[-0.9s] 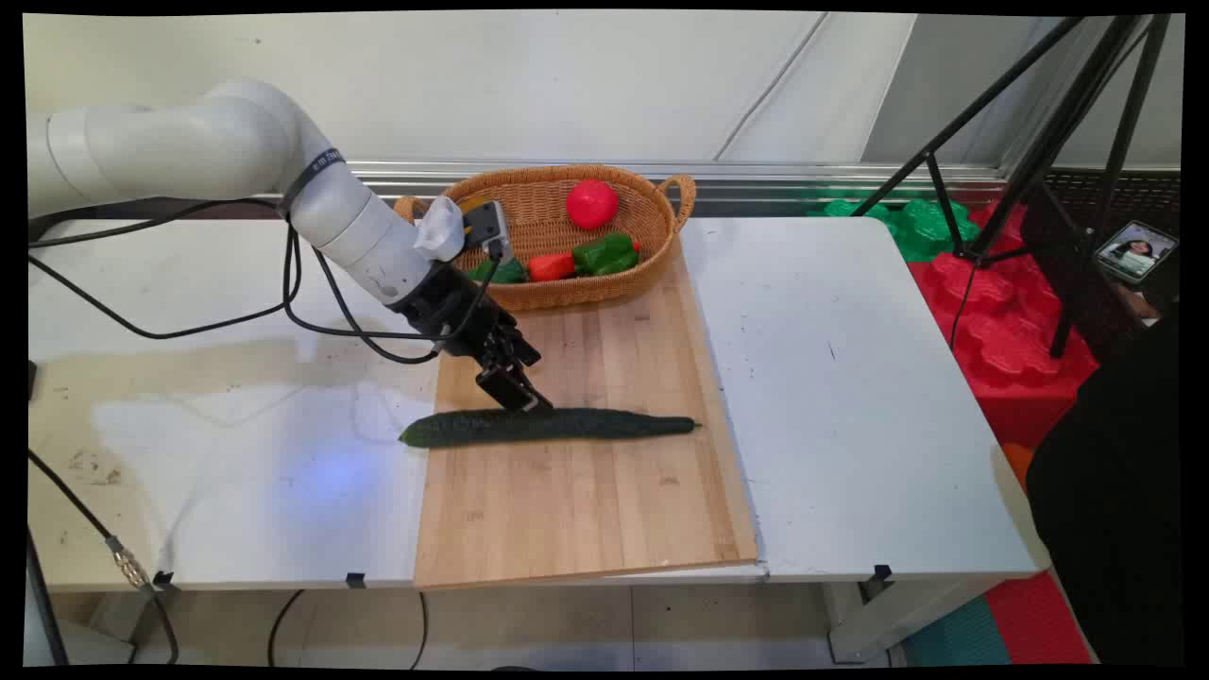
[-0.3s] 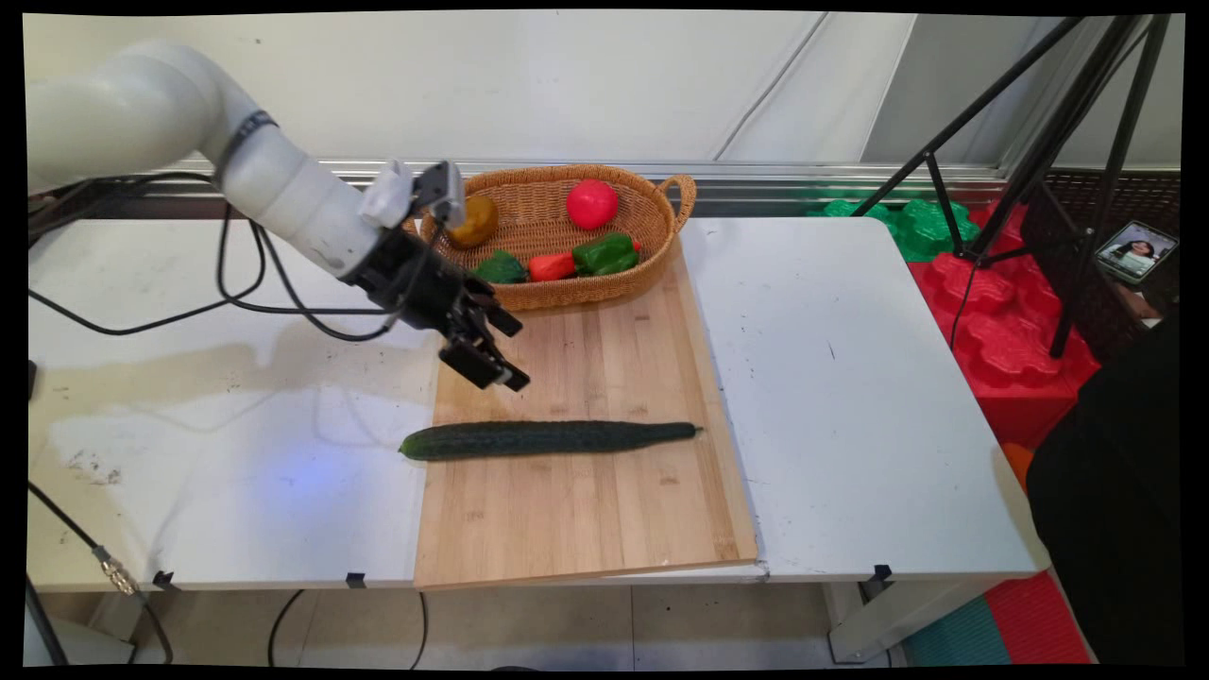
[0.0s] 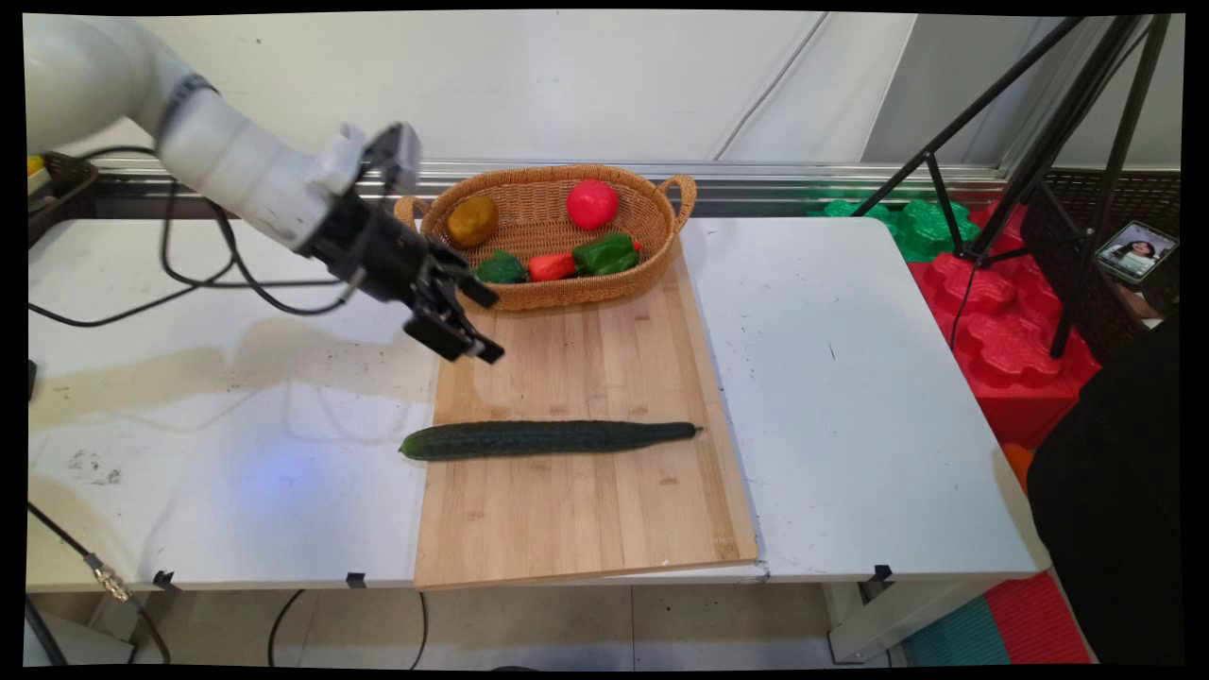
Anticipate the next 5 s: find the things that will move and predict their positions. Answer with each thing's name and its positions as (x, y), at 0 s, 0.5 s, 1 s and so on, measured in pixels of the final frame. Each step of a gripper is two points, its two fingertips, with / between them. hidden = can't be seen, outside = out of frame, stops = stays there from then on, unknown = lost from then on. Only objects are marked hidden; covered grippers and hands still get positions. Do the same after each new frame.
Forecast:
black robot gripper: (499, 355)/(493, 300) (459, 282)/(453, 229) (431, 204)/(421, 157) (443, 195)/(425, 151) (460, 202)/(436, 161) (474, 216)/(451, 181) (481, 226)/(458, 192) (486, 233)/(462, 199) (489, 237)/(466, 202) (489, 236)/(471, 205) (492, 228)/(475, 198)

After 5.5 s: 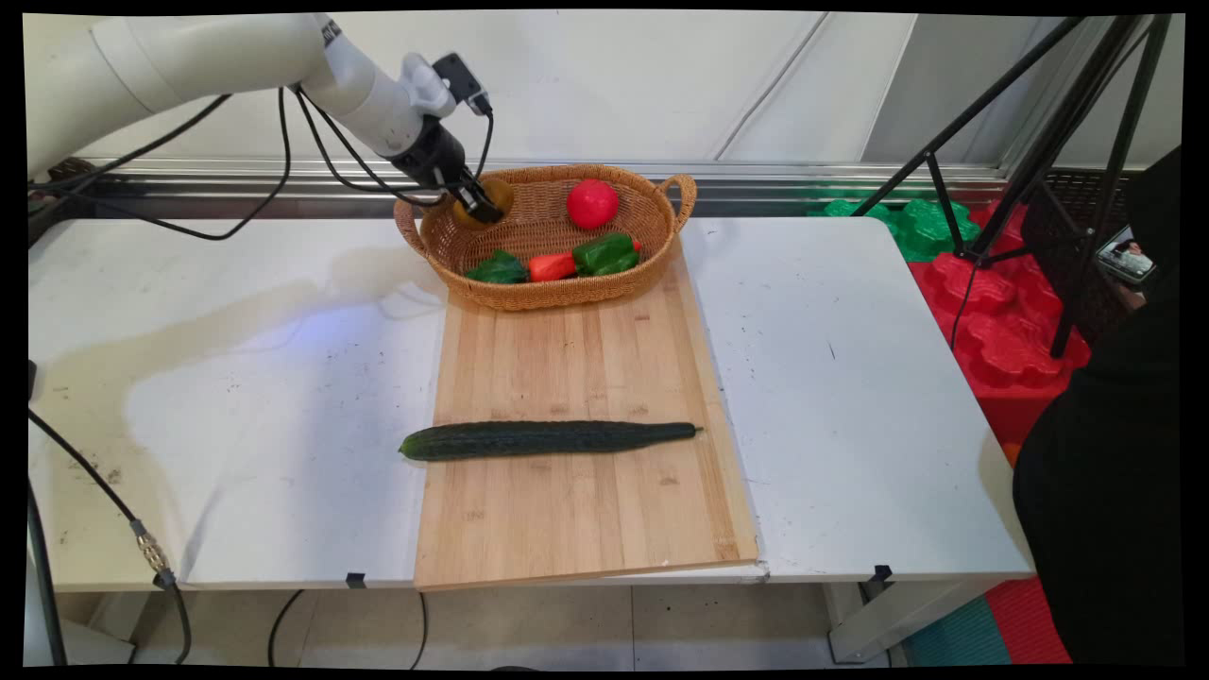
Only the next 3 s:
brown potato: (482, 204) (478, 184) (474, 164) (473, 185) (478, 236) (479, 305) (480, 346)
black robot gripper: (497, 217)/(478, 187) (490, 198)/(474, 166) (484, 179)/(470, 145) (478, 202)/(469, 163) (480, 253)/(470, 206) (479, 322)/(477, 277) (478, 363)/(482, 319)

